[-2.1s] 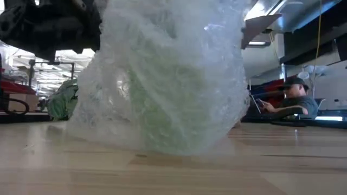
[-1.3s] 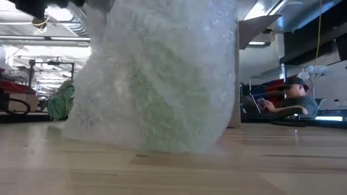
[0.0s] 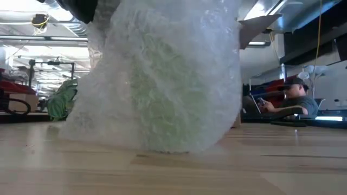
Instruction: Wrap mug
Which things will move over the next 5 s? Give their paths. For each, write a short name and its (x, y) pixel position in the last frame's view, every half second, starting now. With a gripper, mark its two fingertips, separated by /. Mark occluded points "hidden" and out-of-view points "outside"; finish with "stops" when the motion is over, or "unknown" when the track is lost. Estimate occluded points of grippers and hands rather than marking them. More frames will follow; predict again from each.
green mug: (170, 92) (171, 93) (178, 90) (183, 88) (183, 87) (184, 87) (183, 87) (183, 86) (181, 86) (180, 86) (178, 86)
clear bubble wrap: (157, 77) (163, 76) (164, 78) (165, 80) (164, 79) (163, 78) (160, 77) (158, 77) (154, 76) (151, 75) (149, 75)
left gripper: (125, 29)/(113, 36) (126, 30)/(114, 37) (134, 32)/(123, 38) (138, 33)/(128, 39) (127, 33)/(115, 37) (116, 32)/(103, 35) (105, 41)/(93, 45) (96, 57)/(86, 62) (62, 72)/(53, 77) (40, 70)/(33, 77) (32, 80)/(25, 88)
right gripper: outside outside outside (188, 36)/(178, 36) (187, 40)/(177, 40) (186, 44)/(176, 44) (185, 48)/(174, 48) (183, 50)/(171, 50) (181, 51)/(169, 51) (179, 51)/(167, 51) (176, 51)/(164, 51)

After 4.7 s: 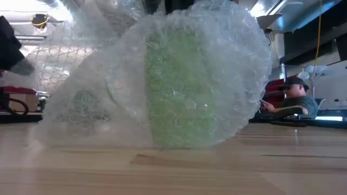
green mug: (179, 86) (177, 87) (177, 87) (176, 87) (176, 87) (176, 87) (176, 87) (176, 87) (173, 87) stops
clear bubble wrap: (150, 75) (147, 75) (147, 75) (146, 75) (147, 75) (150, 75) (156, 76) (148, 74) (142, 74) (138, 73) (137, 73)
left gripper: (35, 68)/(28, 75) (30, 89)/(23, 96) (35, 101)/(28, 98) (40, 113)/(34, 99) (45, 108)/(41, 92) (50, 76)/(51, 70) (69, 46)/(68, 39) (102, 9)/(92, 15) (118, 15)/(109, 21) (123, 18)/(113, 24) (128, 24)/(119, 30)
right gripper: (178, 51)/(166, 51) (175, 50)/(162, 50) (174, 50)/(162, 50) (174, 50)/(161, 50) (173, 50)/(161, 50) (173, 50)/(161, 50) (173, 50)/(161, 50) (173, 50)/(161, 50) (170, 48)/(158, 48) (167, 46)/(155, 46) (167, 44)/(156, 44)

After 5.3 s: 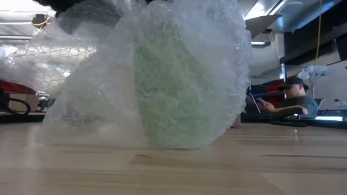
left gripper: (139, 35)/(128, 41) (148, 49)/(137, 54) (156, 59)/(146, 63) (163, 62)/(152, 66) (164, 56)/(154, 61) (165, 58)/(154, 62) (167, 57)/(157, 61) (167, 58)/(157, 61) (168, 59)/(158, 62) (169, 61)/(159, 63) (171, 61)/(161, 63)
right gripper: (168, 43)/(156, 43) (171, 36)/(159, 36) (178, 27)/(167, 27) (193, 15)/(182, 15) (204, 10)/(193, 10) (213, 9)/(202, 9) (246, 23)/(237, 22) (298, 62)/(290, 63) (304, 97)/(294, 96) (266, 87)/(257, 84) (238, 79)/(234, 72)

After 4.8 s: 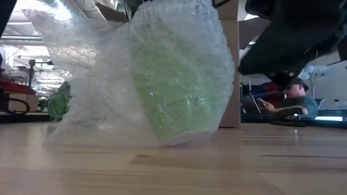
green mug: (173, 84) (173, 84) (177, 84) (171, 86) (163, 88) (159, 88) (159, 88) (159, 88) (158, 89) (157, 89) (155, 88)
clear bubble wrap: (134, 76) (134, 76) (137, 76) (133, 75) (128, 75) (126, 74) stops
left gripper: (171, 61)/(161, 63) (171, 61)/(161, 63) (175, 59)/(165, 61) (169, 55)/(158, 57) (160, 51)/(148, 52) (146, 31)/(134, 33) outside (72, 50)/(62, 54) (64, 75)/(61, 70) (57, 95)/(59, 81) (57, 89)/(53, 68)
right gripper: (242, 74)/(238, 68) (232, 87)/(228, 76) (223, 115)/(220, 104) (213, 120)/(212, 110) (203, 119)/(203, 110) (198, 119)/(200, 111) (198, 119)/(200, 111) (198, 120)/(200, 111) (197, 120)/(198, 111) (196, 120)/(196, 110) (194, 116)/(195, 107)

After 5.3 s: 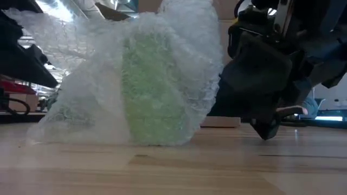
clear bubble wrap: (123, 75) (123, 76) (127, 76) (136, 77) (138, 80) (136, 82) (132, 82) (130, 82) (131, 82) (140, 83) (140, 83)
left gripper: (57, 86)/(49, 60) (72, 83)/(73, 58) (92, 52)/(91, 44) (124, 20)/(121, 20) (150, 33)/(142, 36) (154, 50)/(145, 52) (154, 57)/(144, 59) (154, 60)/(144, 62) (154, 59)/(145, 61) (157, 53)/(145, 54) (155, 40)/(143, 42)
right gripper: (194, 114)/(194, 105) (194, 114)/(194, 105) (194, 114)/(194, 105) (195, 116)/(195, 107) (196, 117)/(196, 107) (198, 115)/(199, 104) (203, 111)/(204, 98) (212, 89)/(213, 77) (230, 38)/(227, 31) (237, 35)/(234, 29) (208, 13)/(205, 6)

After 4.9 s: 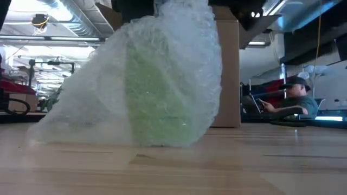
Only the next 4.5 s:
clear bubble wrap: (140, 83) (140, 83) (140, 83) (134, 79) (129, 75) (128, 74) (132, 76) (137, 79) stops
left gripper: (154, 47)/(142, 49) (158, 11)/(149, 13) (140, 35)/(129, 39) (134, 35)/(123, 38) (129, 34)/(117, 36) (131, 30)/(120, 32) (144, 21)/(136, 25) (158, 12)/(152, 18) (114, 46)/(104, 52) (112, 45)/(99, 51)
right gripper: (207, 6)/(204, 1) (212, 37)/(211, 28) (194, 8)/(190, 2) (187, 16)/(185, 8) (181, 24)/(179, 15) (186, 27)/(184, 18) (207, 22)/(205, 15) (228, 17)/(226, 11) (248, 46)/(243, 42) (254, 55)/(249, 50)

